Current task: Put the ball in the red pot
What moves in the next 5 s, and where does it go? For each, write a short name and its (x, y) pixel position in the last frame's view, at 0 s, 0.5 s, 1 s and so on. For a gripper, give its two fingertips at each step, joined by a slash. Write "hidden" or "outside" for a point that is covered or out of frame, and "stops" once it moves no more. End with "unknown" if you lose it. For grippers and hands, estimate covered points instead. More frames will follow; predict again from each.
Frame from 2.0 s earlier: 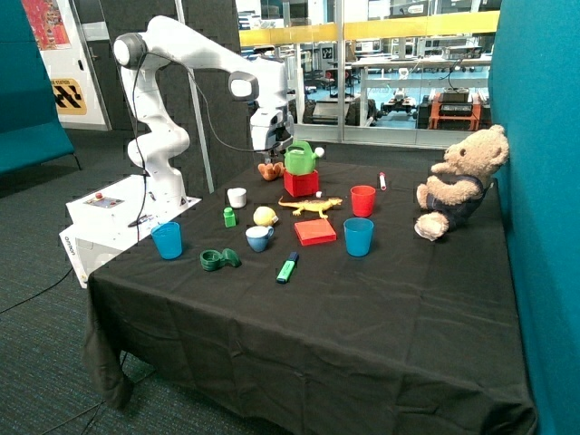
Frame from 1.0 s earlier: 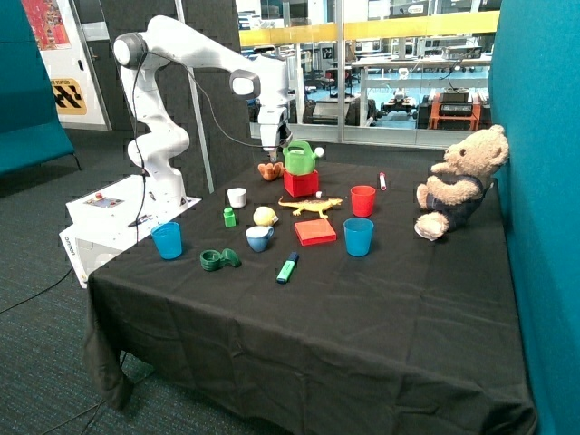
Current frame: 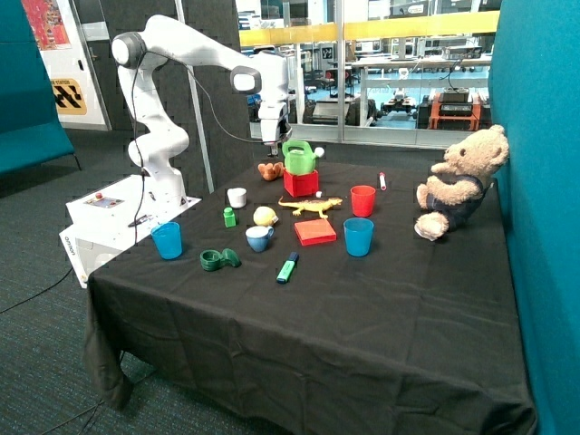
gripper: (276, 154)/(280, 148) (272, 148)/(277, 142) (276, 138)/(280, 133) (285, 136)/(288, 131) (291, 138)/(294, 133) (292, 141)/(295, 136) (294, 145)/(297, 140) (293, 148)/(296, 144) (294, 147)/(295, 146) (296, 145)/(297, 144) (297, 142)/(297, 140)

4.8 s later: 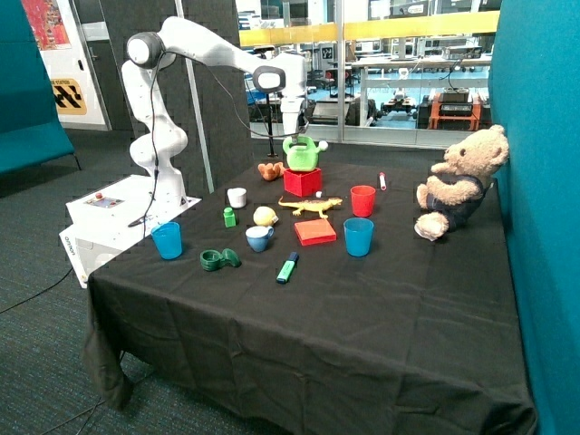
green watering can: (303, 154) (304, 150) (310, 148) (316, 146) (320, 146) (320, 152) (320, 158) (322, 162) stops
gripper: (297, 143)/(297, 142) (298, 138)/(299, 137) (309, 131)/(309, 130) (315, 131)/(315, 130) (315, 135)/(315, 134) (314, 142)/(314, 141) (317, 148)/(316, 147) (317, 153)/(316, 151) (318, 155)/(318, 154) stops

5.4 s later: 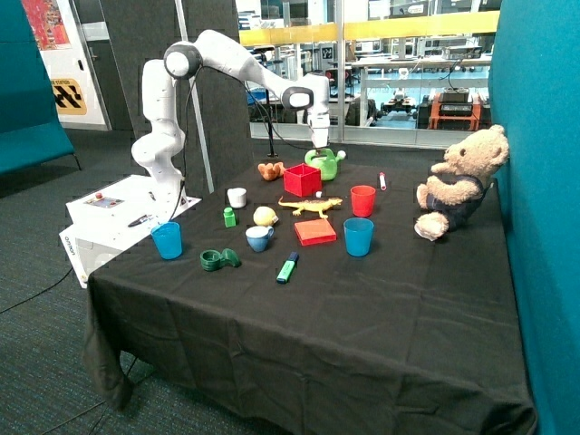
gripper: (319, 155)/(319, 153) (319, 153)/(318, 150) (318, 151)/(316, 148) (314, 145)/(313, 141) (306, 145)/(305, 139) (292, 150)/(295, 143) (275, 161)/(284, 153) (258, 169)/(272, 161) (249, 178)/(263, 169) (246, 188)/(260, 179) (244, 197)/(258, 187)

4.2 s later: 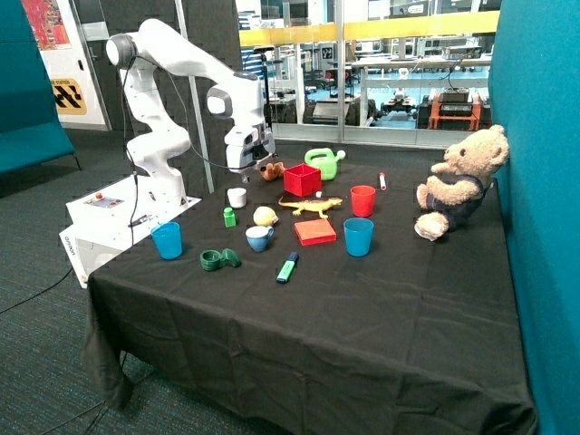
gripper: (248, 182)/(262, 173) (244, 193)/(259, 183) (248, 198)/(260, 187) (251, 200)/(263, 190) (258, 205)/(268, 194) (260, 209)/(271, 198) (262, 212)/(272, 201) (260, 216)/(270, 204) (260, 219)/(270, 208) (262, 221)/(272, 209) (265, 217)/(269, 213)

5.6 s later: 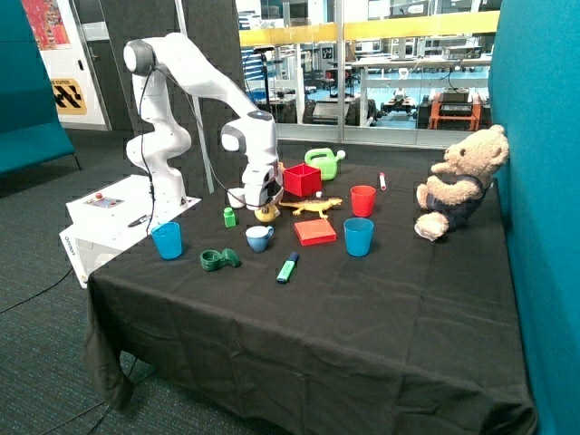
yellow ball: (266, 212) (269, 194) (278, 178) (286, 166) (293, 160) (297, 160) (302, 160) (301, 164) stops
gripper: (266, 211)/(268, 209) (271, 194)/(272, 191) (280, 176)/(281, 174) (289, 166)/(289, 164) (295, 158)/(295, 157) (301, 156)/(300, 155) (305, 160)/(304, 158) (305, 164)/(304, 163) (304, 167)/(303, 165) stops

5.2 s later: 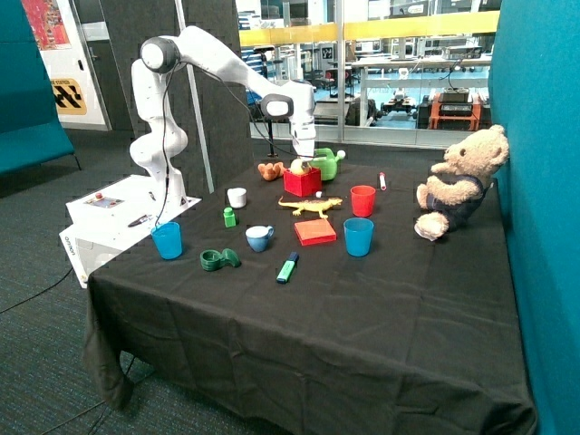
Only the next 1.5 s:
gripper: (305, 169)/(302, 164) (305, 169)/(301, 162) (299, 165)/(295, 158) (285, 162)/(284, 155)

